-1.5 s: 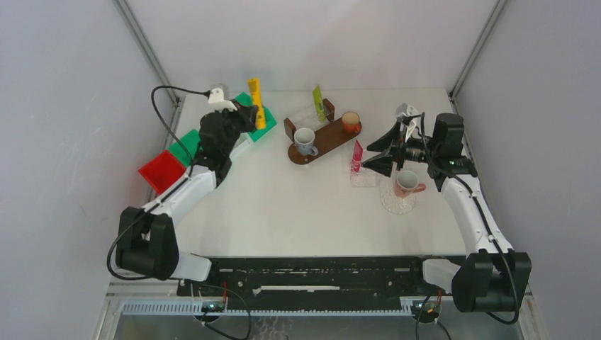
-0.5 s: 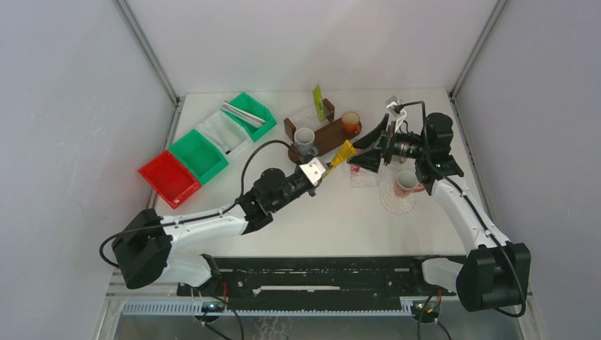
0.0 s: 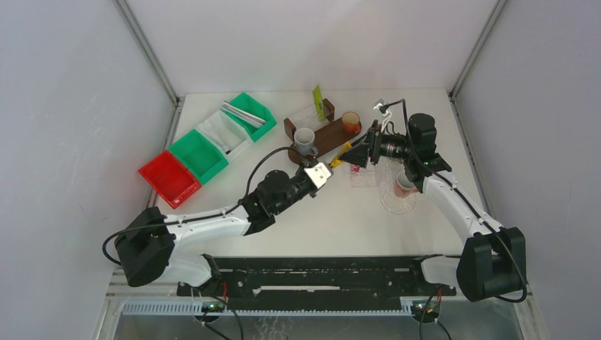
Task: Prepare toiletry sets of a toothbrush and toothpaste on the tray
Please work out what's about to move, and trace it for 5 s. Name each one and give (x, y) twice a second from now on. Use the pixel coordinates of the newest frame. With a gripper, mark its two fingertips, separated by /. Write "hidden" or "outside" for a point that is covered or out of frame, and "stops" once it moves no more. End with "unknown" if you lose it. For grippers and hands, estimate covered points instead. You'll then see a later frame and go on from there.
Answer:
yellow toothpaste tube: (343, 153) (347, 156) (350, 160) (360, 159) (364, 159) (363, 160) (362, 161) (358, 163) stops
robot's left gripper: (332, 166)/(332, 166) (329, 162)/(334, 169) (308, 145)/(330, 165) (301, 142)/(326, 160) stops
robot's right gripper: (339, 155)/(344, 149) (343, 151)/(343, 151) (357, 150)/(357, 150) (368, 149)/(368, 149) (369, 149)/(369, 149) (368, 150)/(368, 150) (365, 151)/(365, 151) (357, 153)/(358, 152) (356, 156)/(357, 154) (353, 156)/(358, 151) (357, 153)/(362, 146)

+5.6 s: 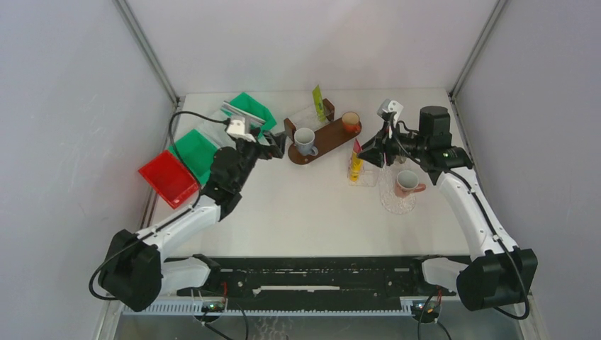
white toothpaste tube with black cap: (215, 137) (215, 137) (215, 137) (215, 137) (215, 137) (215, 137) (217, 136) (217, 130) (231, 116) (286, 120) (334, 134)
robot's left gripper: (261, 128)/(285, 131) (228, 128)/(246, 113) (219, 126)/(229, 116) (214, 137)/(226, 127) (216, 140)/(228, 131) (218, 144)/(229, 135) (226, 144)/(231, 141) (224, 142)/(226, 141) (230, 130)/(231, 129) (300, 128)/(302, 128) (342, 153)/(342, 154)
robot's right gripper: (357, 154)/(362, 147) (357, 155)/(361, 147) (357, 156)/(361, 149) (355, 157)/(360, 149) (356, 157)/(360, 149) (356, 157)/(360, 149) (355, 157)/(359, 150) (355, 158)/(360, 150) (353, 161)/(356, 152) (350, 174)/(351, 156) (344, 177)/(344, 158)

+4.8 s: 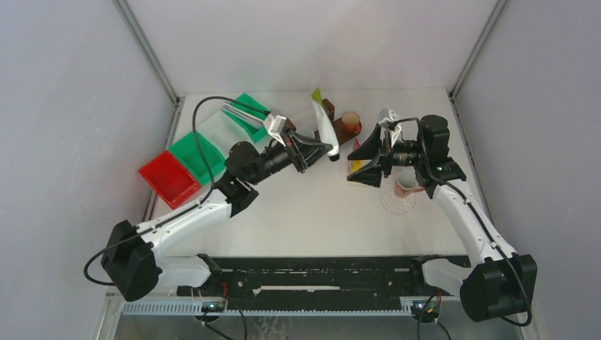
white toothpaste tube with black cap: (325, 129) (345, 141) (348, 144) (343, 154) (338, 166) (337, 171) (324, 164) (300, 147) (283, 114) (288, 96) (291, 104)
robot's left gripper: (330, 143)/(331, 144) (348, 158)/(349, 159) (349, 156)/(353, 161) (319, 132)/(323, 156) (340, 145)/(334, 164) (343, 164)/(343, 164) (329, 154)/(329, 154) (299, 132)/(299, 132) (278, 98)/(278, 98) (286, 72)/(286, 72) (289, 86)/(289, 86)
robot's right gripper: (347, 176)/(347, 157) (342, 177)/(342, 160) (341, 172)/(341, 166) (339, 184)/(337, 178) (337, 196)/(334, 189) (338, 200)/(334, 194) (342, 196)/(336, 176) (352, 184)/(353, 161) (353, 179)/(357, 157) (355, 173)/(361, 153) (357, 173)/(364, 154)

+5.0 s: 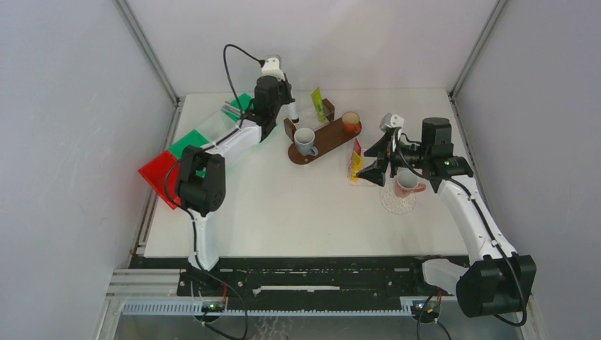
robot's left gripper: (289, 85)/(289, 85) (295, 82)/(295, 82) (294, 88)/(294, 88) (294, 87)/(294, 87) (293, 85)/(293, 85) (297, 86)/(297, 86) stops

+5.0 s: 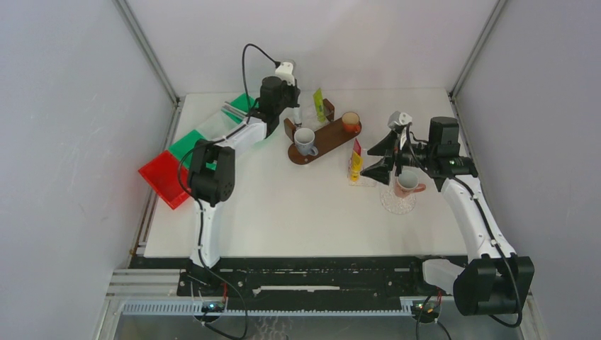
robot's left gripper: (299, 91)/(299, 91) (300, 98)/(303, 99) (289, 100)/(301, 102) (275, 86)/(289, 87) (250, 91)/(263, 87) (244, 104)/(258, 97) (239, 99)/(254, 90) (237, 101)/(252, 93) (244, 106)/(249, 103) (251, 114)/(255, 112) (251, 119)/(255, 115)

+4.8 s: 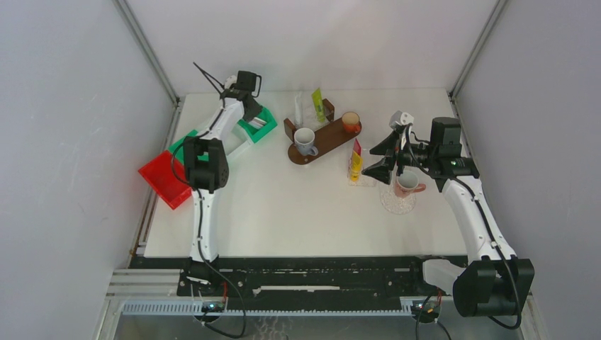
pink toothbrush: (244, 114) (244, 114) (244, 114) (244, 114) (245, 113) (241, 105) (260, 87) (299, 103) (344, 131) (357, 153) (358, 172)
robot's left gripper: (252, 119)/(256, 115) (250, 119)/(254, 115) (250, 123)/(254, 119) (253, 123)/(255, 121) (253, 121)/(254, 120) (249, 108)/(250, 107) (265, 92)/(266, 92) (309, 105)/(309, 106) (353, 151)/(353, 152) (359, 174)/(359, 175) (358, 183)/(358, 184)
robot's right gripper: (362, 170)/(369, 152) (362, 170)/(370, 151) (362, 170)/(370, 151) (362, 170)/(370, 151) (362, 170)/(370, 151) (362, 170)/(370, 151) (363, 170)/(370, 151) (369, 167)/(375, 148) (375, 168)/(380, 148) (375, 167)/(380, 147) (362, 174)/(364, 157)

